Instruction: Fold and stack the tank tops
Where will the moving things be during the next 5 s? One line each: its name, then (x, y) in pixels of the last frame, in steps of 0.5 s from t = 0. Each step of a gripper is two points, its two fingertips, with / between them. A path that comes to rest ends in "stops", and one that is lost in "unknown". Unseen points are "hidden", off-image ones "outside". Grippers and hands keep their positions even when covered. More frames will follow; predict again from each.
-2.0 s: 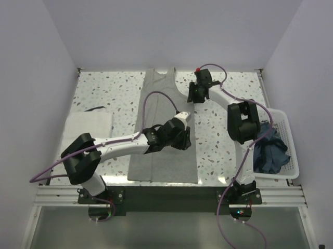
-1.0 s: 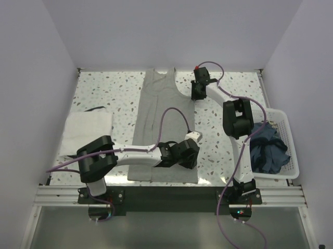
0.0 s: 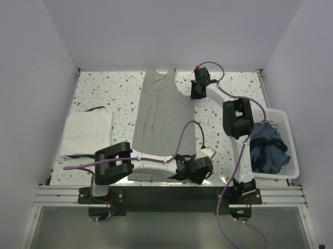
robot's left gripper: (195, 173)/(202, 178) (197, 176)/(197, 176) (190, 175)/(190, 175) (194, 175)/(194, 175) (179, 170)/(179, 170) (161, 171)/(161, 171) (155, 174)/(155, 174) (153, 174)/(153, 174) (147, 172)/(154, 173) (141, 142)/(148, 141) (141, 135)/(148, 134)
robot's right gripper: (193, 98)/(193, 98) (193, 98)/(193, 98) (195, 98)/(195, 98) (204, 100)/(204, 100) (200, 98)/(200, 98) (186, 95)/(186, 95) (175, 90)/(175, 90) (173, 92)/(173, 92) (168, 88)/(171, 89) (171, 104)/(174, 104) (173, 117)/(175, 117)

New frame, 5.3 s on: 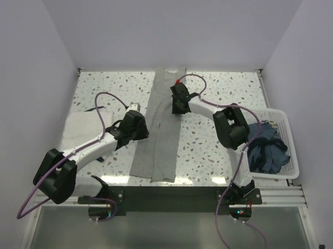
grey tank top: (162, 127) (169, 119) (173, 116) (173, 116) (173, 116) (173, 116) (174, 124) (175, 129) (174, 123) (174, 117) (174, 114)
robot's left gripper: (141, 134)/(148, 133) (143, 133)/(149, 132) (143, 151)/(152, 150) (146, 159)/(156, 158) (147, 160)/(155, 159) (152, 164)/(157, 163) (155, 168)/(155, 168) (153, 184)/(153, 184) (153, 162)/(153, 162) (158, 147)/(158, 147) (157, 133)/(157, 133)
robot's right gripper: (175, 112)/(178, 112) (181, 98)/(183, 98) (190, 109)/(196, 109) (195, 152)/(203, 152) (191, 162)/(199, 163) (189, 163)/(195, 164) (191, 167)/(191, 167) (197, 178)/(197, 178) (194, 161)/(194, 161) (190, 149)/(190, 149) (189, 135)/(189, 135)

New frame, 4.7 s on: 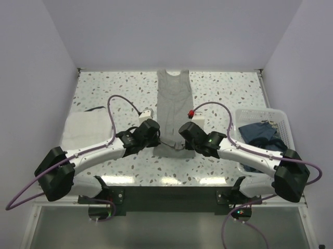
grey tank top: (174, 116) (174, 112) (174, 110) (174, 107) stops
robot's left gripper: (158, 139)/(158, 139) (157, 127)/(157, 127) (161, 117)/(161, 117) (159, 110)/(159, 110) (160, 109)/(160, 109) (160, 105)/(161, 105) (155, 103)/(162, 101) (166, 110)/(167, 109) (172, 107)/(173, 106) (166, 100)/(170, 99) (151, 106)/(158, 104)
robot's right gripper: (188, 142)/(188, 142) (189, 129)/(189, 129) (190, 118)/(190, 118) (189, 111)/(189, 111) (190, 110)/(190, 110) (189, 104)/(192, 104) (189, 101)/(193, 102) (187, 112)/(187, 112) (182, 105)/(182, 105) (187, 102)/(188, 102) (191, 122)/(194, 123)

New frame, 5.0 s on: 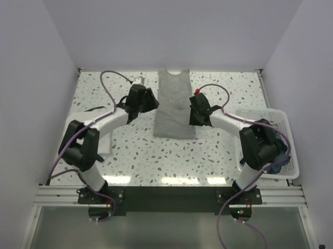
grey tank top: (174, 105) (174, 105) (174, 105) (174, 105) (173, 107) (170, 114) (169, 139) (168, 128) (166, 119) (166, 112) (166, 112)
robot's left gripper: (151, 106)/(158, 104) (146, 138)/(156, 135) (148, 138)/(156, 135) (150, 135)/(157, 132) (157, 134)/(158, 134) (154, 145)/(154, 145) (151, 173)/(151, 173) (152, 136)/(152, 136) (148, 101)/(148, 101) (147, 93)/(154, 89) (138, 120)/(146, 115)
robot's right gripper: (191, 122)/(194, 123) (194, 135)/(198, 135) (190, 135)/(194, 137) (189, 137)/(193, 138) (191, 138)/(191, 138) (190, 144)/(190, 144) (189, 171)/(189, 171) (190, 138)/(190, 138) (185, 104)/(185, 104) (184, 95)/(192, 97) (174, 117)/(180, 116)

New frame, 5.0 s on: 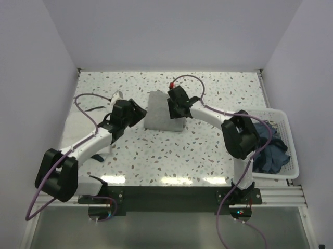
grey tank top: (166, 112) (166, 114) (165, 115) (165, 115) (165, 115) (165, 115) (151, 122) (131, 131) (109, 128) (104, 125) (95, 123)
robot's left gripper: (138, 117)/(145, 111) (137, 136)/(145, 129) (135, 132)/(143, 125) (126, 97)/(134, 89) (119, 94)/(128, 88) (116, 96)/(125, 91) (112, 96)/(122, 91) (108, 97)/(117, 92) (110, 99)/(120, 94) (113, 99)/(123, 95) (113, 99)/(123, 95)
robot's right gripper: (173, 115)/(179, 114) (181, 132)/(185, 131) (178, 129)/(184, 127) (160, 129)/(165, 122) (158, 135)/(163, 125) (161, 129)/(162, 128) (141, 130)/(141, 129) (117, 127)/(117, 128) (97, 117)/(97, 117) (91, 113)/(91, 113) (82, 109)/(82, 110)

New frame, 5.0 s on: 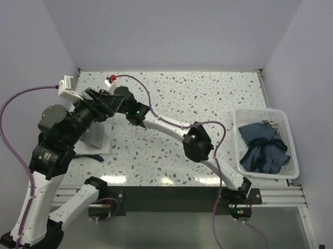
grey tank top: (95, 122) (98, 124) (110, 118) (108, 119) (103, 122) (122, 120) (106, 128) (101, 130) (94, 134) (92, 134) (92, 134)
robot's left gripper: (114, 99)/(123, 95) (115, 99)/(124, 95) (115, 99)/(125, 95) (116, 99)/(125, 95) (117, 98)/(127, 94) (118, 99)/(128, 95) (118, 99)/(128, 95) (119, 99)/(129, 95) (120, 97)/(130, 91) (104, 76)/(116, 68) (98, 77)/(112, 68)
robot's right gripper: (82, 110)/(82, 110) (90, 117)/(90, 117) (99, 103)/(99, 103) (93, 106)/(93, 106) (104, 114)/(104, 114) (110, 109)/(110, 109) (92, 125)/(92, 125) (83, 126)/(83, 126) (73, 134)/(81, 130) (82, 131)/(92, 126) (97, 124)/(109, 118)

